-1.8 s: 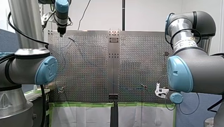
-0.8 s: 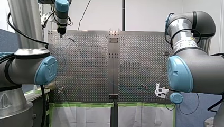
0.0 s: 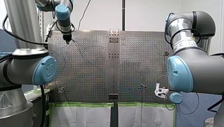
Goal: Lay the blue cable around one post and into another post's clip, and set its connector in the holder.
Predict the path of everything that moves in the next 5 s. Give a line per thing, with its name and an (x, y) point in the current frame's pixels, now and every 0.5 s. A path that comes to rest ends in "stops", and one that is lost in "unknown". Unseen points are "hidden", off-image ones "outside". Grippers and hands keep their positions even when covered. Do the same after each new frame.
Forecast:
robot's left gripper: (69, 41) (77, 52) (84, 65) (92, 69) (104, 67) (112, 74) (119, 82) (119, 87) (117, 92) (122, 94) (128, 88)

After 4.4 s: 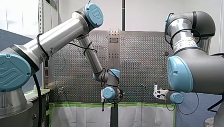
robot's left gripper: (121, 94) (127, 89) (131, 88) (132, 88) (129, 91) stops

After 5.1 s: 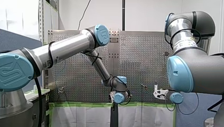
robot's left gripper: (128, 93) (130, 91) (131, 91) (134, 92) (137, 91) (139, 91) (139, 90) (139, 91) (138, 90) (138, 93) (137, 92)
robot's right gripper: (162, 92) (163, 92) (165, 91) (167, 90) (169, 89) stops

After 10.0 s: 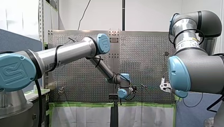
robot's left gripper: (136, 89) (140, 86) (141, 95) (142, 92) (142, 92) (139, 92) (138, 93) (138, 92) (137, 92) (136, 93) (133, 86)

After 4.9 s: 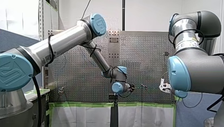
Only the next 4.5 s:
robot's left gripper: (134, 88) (133, 80) (126, 73) (116, 65) (105, 58) (101, 54) (98, 57) (97, 69) (96, 72) (91, 78)

